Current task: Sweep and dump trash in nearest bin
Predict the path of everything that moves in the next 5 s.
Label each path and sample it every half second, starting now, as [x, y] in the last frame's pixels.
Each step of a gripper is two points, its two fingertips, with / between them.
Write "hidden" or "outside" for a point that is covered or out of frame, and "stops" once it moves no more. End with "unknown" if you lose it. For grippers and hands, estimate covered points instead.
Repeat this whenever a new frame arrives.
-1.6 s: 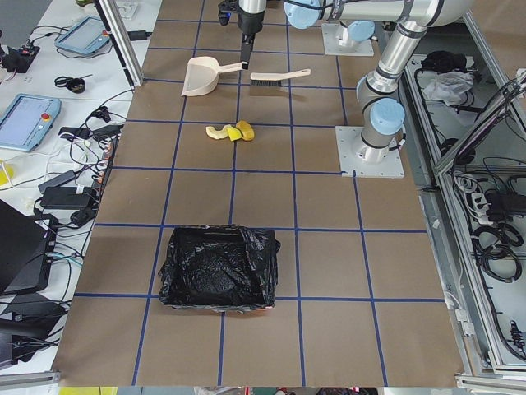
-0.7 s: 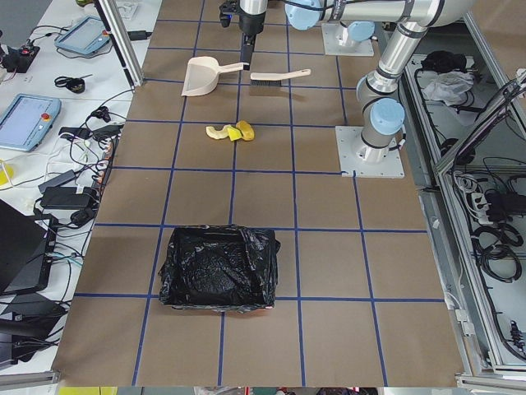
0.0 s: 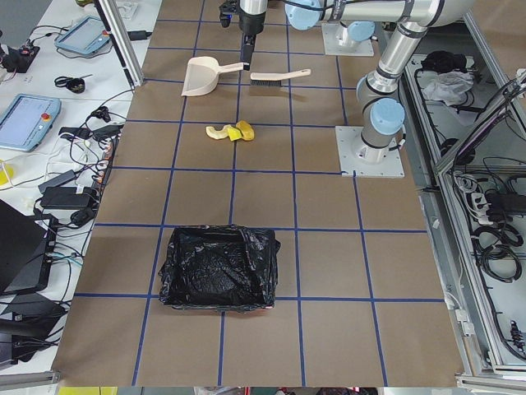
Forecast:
robot's left gripper: [246, 70]/[249, 54] [246, 70]/[249, 54] [247, 73]/[249, 57] [241, 81]/[241, 64] [231, 84]/[229, 68] [216, 76]/[215, 62] [209, 70]/[208, 56] [212, 68]/[211, 55] [222, 71]/[223, 59] [231, 73]/[233, 62] [232, 75]/[234, 64]
robot's right gripper: outside outside outside [259, 8]/outside [267, 39]/[264, 27] [282, 62]/[279, 51] [297, 77]/[292, 65] [300, 82]/[297, 70] [300, 82]/[298, 74] stops

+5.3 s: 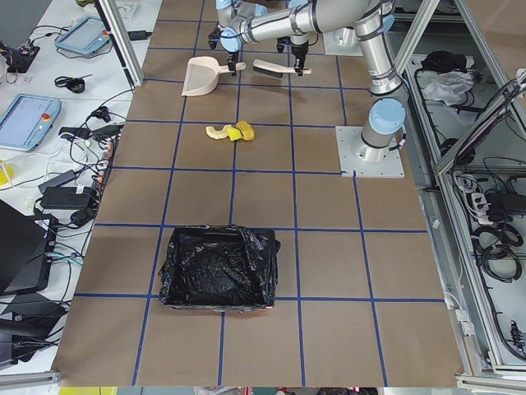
beige dustpan: [205, 75] [205, 74] [203, 73] [192, 76] [188, 87] [186, 99] [197, 117] [210, 132] [222, 146] [223, 153] [225, 159]
beige hand brush: [277, 70] [277, 66] [278, 63] [278, 63] [278, 63] [278, 63] [277, 63] [274, 66] [270, 70] [266, 88] [263, 105]
robot's left gripper: [234, 76]/[236, 68] [235, 74]/[236, 70] [233, 73]/[234, 69] [223, 79]/[225, 75] [213, 96]/[217, 91] [214, 108]/[220, 104] [219, 132]/[226, 128] [220, 151]/[228, 149] [218, 174]/[227, 174] [220, 184]/[229, 184] [224, 188]/[232, 187]
robot's right gripper: [299, 76]/[300, 72] [297, 75]/[300, 71] [297, 75]/[300, 71] [297, 75]/[300, 71] [297, 75]/[299, 71] [296, 75]/[299, 71] [296, 75]/[299, 72] [295, 76]/[297, 72] [288, 83]/[291, 79] [284, 105]/[287, 101] [284, 120]/[287, 115]

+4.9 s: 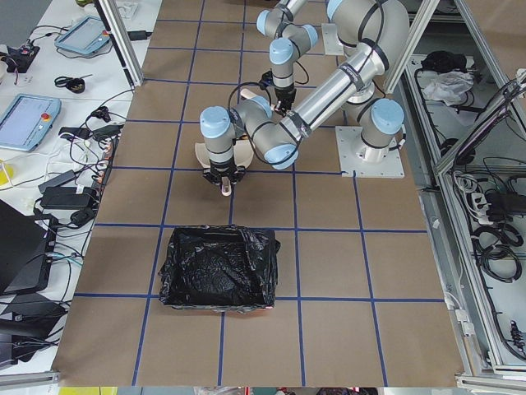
beige hand brush: [263, 104] [261, 110] [257, 114] [253, 120] [248, 126] [244, 133] [244, 128] [244, 121] [244, 115] [235, 127] [236, 125]
curved croissant: hidden [218, 132] [218, 132] [217, 135] [217, 140] [216, 145] [216, 146] [216, 146] [216, 147] [216, 147] hidden
robot's right gripper: [284, 118]/[287, 114] [280, 125]/[284, 121] [278, 127]/[281, 123] [273, 131]/[276, 127] [273, 135]/[275, 130] [272, 133]/[271, 129] [269, 128]/[266, 125] [269, 118]/[267, 114] [264, 121]/[265, 117] [257, 133]/[259, 128] [263, 134]/[262, 130]

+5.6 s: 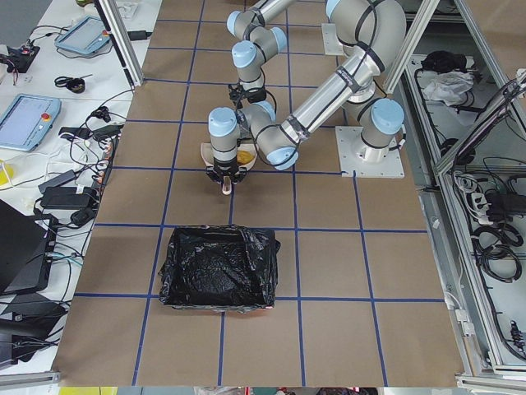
beige dustpan: [228, 159] [227, 162] [227, 166] [227, 170] [214, 192] [201, 214] [188, 237] [190, 259] [192, 281] [193, 291] [193, 291]
beige hand brush: [237, 121] [246, 106] [255, 91] [264, 77] [267, 77] [270, 77] [274, 77] stops
curved croissant: hidden hidden hidden [220, 165] [208, 186] [195, 207] [182, 228] hidden hidden hidden hidden
golden oval bread roll: [242, 157] [244, 161] [245, 164] [246, 168] hidden hidden hidden hidden hidden hidden hidden
robot's left gripper: [224, 187]/[232, 187] [224, 187]/[233, 188] [228, 194]/[237, 193] [230, 205]/[240, 203] [226, 221]/[236, 220] [205, 243]/[217, 241] [196, 283]/[209, 281] [185, 309]/[199, 309] [184, 329]/[199, 330] [188, 334]/[202, 335] [181, 317]/[196, 320]
robot's right gripper: [265, 124]/[263, 120] [268, 102]/[267, 97] [273, 85]/[273, 80] [288, 79]/[287, 75] [294, 77]/[294, 74] [298, 78]/[298, 75] [297, 79]/[298, 76] [297, 80]/[298, 76] [297, 82]/[298, 74] [294, 80]/[296, 67] [282, 61]/[283, 48]

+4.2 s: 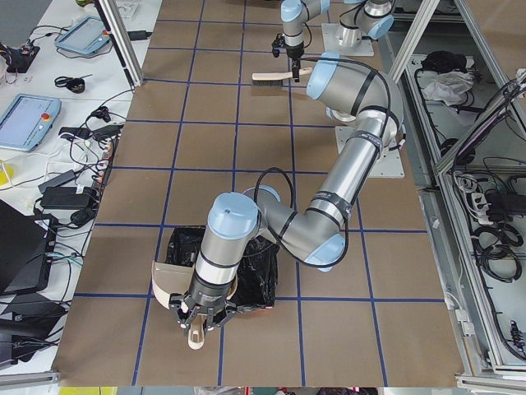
beige dustpan: [193, 291] [193, 291] [193, 291] [194, 268] [196, 241] [198, 214] [189, 190] [177, 167] [169, 146] [167, 127] [170, 108]
robot's left gripper: [187, 334]/[201, 336] [185, 326]/[200, 328] [180, 313]/[195, 317] [180, 296]/[195, 300] [194, 267]/[208, 268] [218, 245]/[230, 243] [216, 220]/[226, 216] [211, 193]/[218, 188] [206, 158]/[212, 152] [208, 137]/[212, 131] [209, 115]/[212, 110]
robot's right gripper: [296, 82]/[298, 70] [290, 75]/[291, 62] [274, 45]/[274, 32] [267, 21]/[268, 9] outside outside outside outside stops

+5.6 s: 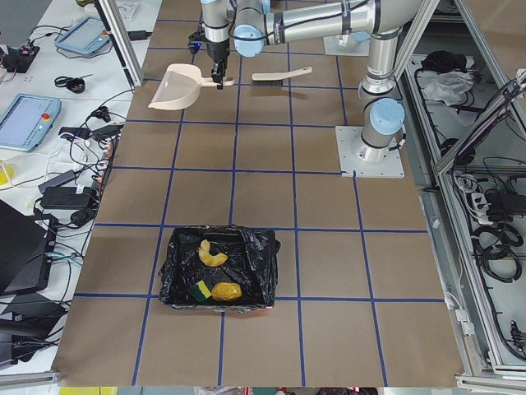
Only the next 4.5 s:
beige dustpan: [182, 87] [187, 82] [193, 76] [198, 71] [200, 73] [201, 76] stops
robot's left gripper: [220, 90]/[222, 84] [223, 79]/[225, 73] [227, 75]/[229, 70] [229, 72]/[230, 67] [231, 74]/[232, 69] [231, 76]/[232, 71] [231, 77]/[232, 72] [231, 77]/[232, 71] [230, 76]/[232, 63] [224, 69]/[226, 55]

